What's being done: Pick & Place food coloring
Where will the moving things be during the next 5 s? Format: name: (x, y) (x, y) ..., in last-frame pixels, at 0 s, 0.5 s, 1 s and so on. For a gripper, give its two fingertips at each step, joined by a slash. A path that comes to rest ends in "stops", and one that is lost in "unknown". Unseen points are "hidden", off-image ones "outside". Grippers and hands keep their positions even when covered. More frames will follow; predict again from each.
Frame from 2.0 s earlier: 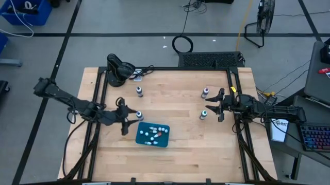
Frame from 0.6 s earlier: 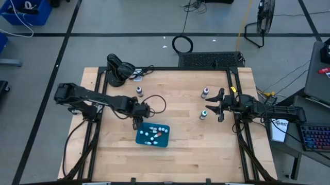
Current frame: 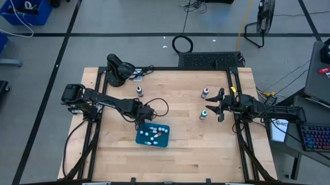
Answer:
robot's left gripper: (140, 111)/(142, 118) (141, 109)/(142, 114) (147, 120)/(148, 125) (145, 125)/(146, 130) (144, 126)/(145, 130) (142, 123)/(145, 130) (146, 120)/(149, 132) (139, 90)/(144, 102) (138, 78)/(144, 87) (135, 86)/(141, 94) (137, 87)/(143, 95)

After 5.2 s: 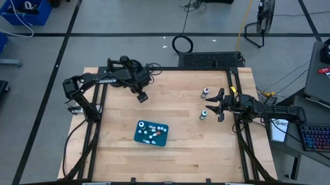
robot's left gripper: (138, 89)/(143, 96) (141, 94)/(143, 97) (146, 100)/(147, 105) (139, 130)/(139, 135) (138, 131)/(139, 136) (137, 134)/(138, 138) (137, 134)/(138, 138) (138, 134)/(141, 144) (144, 128)/(142, 142) (128, 95)/(132, 107) (126, 95)/(129, 106)

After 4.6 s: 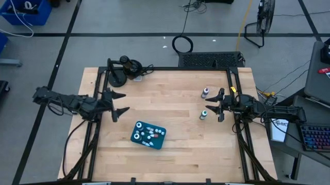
robot's right gripper: (205, 105)/(205, 100) (205, 105)/(205, 100) (205, 105)/(205, 100) (208, 101)/(208, 97) (211, 96)/(210, 92) (202, 88)/(208, 82) (204, 93)/(210, 87) (203, 97)/(208, 92) (200, 96)/(206, 91) (202, 96)/(206, 92) (186, 98)/(187, 95)

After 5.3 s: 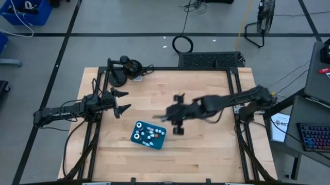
blue food coloring bottle: (140, 126) (140, 126) (142, 127) (145, 128) stops
dark food coloring bottle: (138, 137) (138, 137) (140, 138) (143, 138) stops
teal tray: (148, 135) (148, 135) (151, 135) (154, 136) stops
robot's right gripper: (167, 117)/(168, 112) (157, 140)/(157, 136) (161, 140)/(161, 136) (168, 138)/(168, 133) (168, 140)/(168, 135) (167, 141)/(167, 136) (172, 137)/(174, 126) (198, 115)/(204, 106) (202, 117)/(208, 110) (201, 117)/(207, 110) (195, 117)/(198, 114)

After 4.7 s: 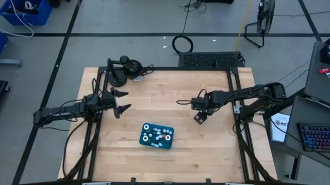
robot's right gripper: (202, 117)/(207, 112) (184, 121)/(185, 118) (162, 143)/(162, 138) (167, 146)/(167, 141) (169, 146)/(169, 141) (167, 150)/(168, 143) (166, 151)/(169, 140) (200, 149)/(195, 137) (210, 127)/(206, 113) (211, 113)/(211, 101) (211, 113)/(209, 102)

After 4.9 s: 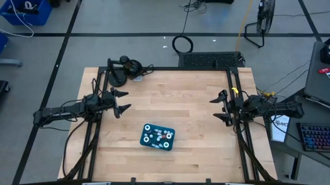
robot's right gripper: (213, 114)/(210, 102) (209, 114)/(208, 103) (205, 120)/(203, 109) stops

